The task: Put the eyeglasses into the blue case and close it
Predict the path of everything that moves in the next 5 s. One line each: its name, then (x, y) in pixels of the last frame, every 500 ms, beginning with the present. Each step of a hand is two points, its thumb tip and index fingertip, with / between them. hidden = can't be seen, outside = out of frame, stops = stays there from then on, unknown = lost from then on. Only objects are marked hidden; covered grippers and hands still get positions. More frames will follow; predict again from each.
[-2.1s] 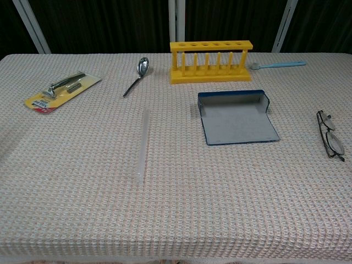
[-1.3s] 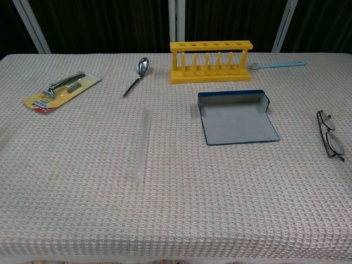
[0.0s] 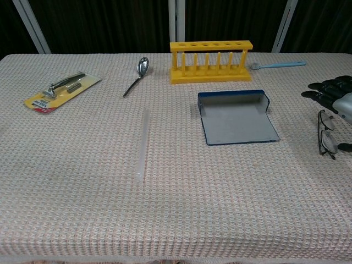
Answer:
black wire-frame eyeglasses: (327, 134) (311, 130) (311, 129) (311, 129) (311, 129) (310, 128) (310, 128) (310, 128) (308, 127) (301, 121) (265, 110)
right robot hand: (339, 146)/(302, 95) (309, 142)/(276, 89) (311, 135)/(281, 84) (313, 127)/(289, 92) (314, 126)/(299, 111) (310, 123)/(303, 120) (309, 122)/(305, 122) (309, 123)/(305, 123) (308, 123)/(304, 123) (302, 116)/(298, 116) (268, 106)/(264, 105)

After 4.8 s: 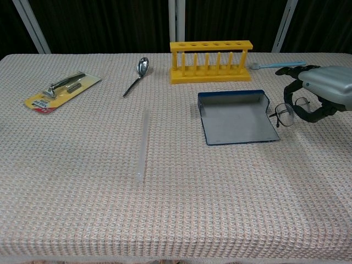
black wire-frame eyeglasses: (291, 112) (226, 108) (229, 104) (241, 103) (251, 108) (237, 107) (231, 109) (230, 109) (230, 109) (230, 109) (228, 107)
right robot hand: (294, 107)/(290, 106) (229, 105)/(225, 103) (231, 100)/(228, 98) (244, 100)/(241, 97) (253, 106)/(250, 103) (239, 105)/(236, 102) (234, 103)/(230, 103) (232, 102)/(224, 85) (234, 110)/(220, 73) (227, 114)/(211, 72) (221, 114)/(205, 72)

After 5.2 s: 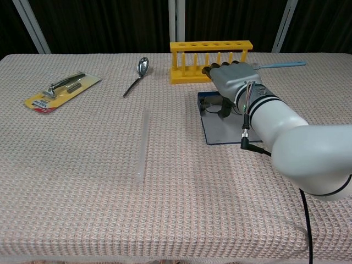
black wire-frame eyeglasses: (227, 105) (227, 103) (227, 103) (226, 102) (223, 100) (220, 97) (218, 98) (223, 107) (238, 124) (258, 140) (247, 141)
blue glasses case: (237, 117) (234, 115) (234, 115) (233, 114) (229, 112) (224, 103) (223, 102) (226, 111) (241, 125) (260, 138) (250, 139)
right robot hand: (218, 113)/(203, 72) (222, 113)/(206, 71) (251, 126)/(230, 79) (265, 140)/(241, 93) (256, 139)/(233, 94) (249, 123)/(229, 94) (240, 117)/(224, 95) (242, 119)/(233, 103) (262, 122)/(253, 109) (277, 124)/(268, 115) (265, 123)/(254, 116)

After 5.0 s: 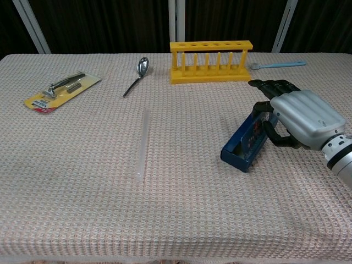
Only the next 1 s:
right robot hand: (265, 123)/(254, 116) (250, 117)/(231, 69) (295, 94)/(283, 34)

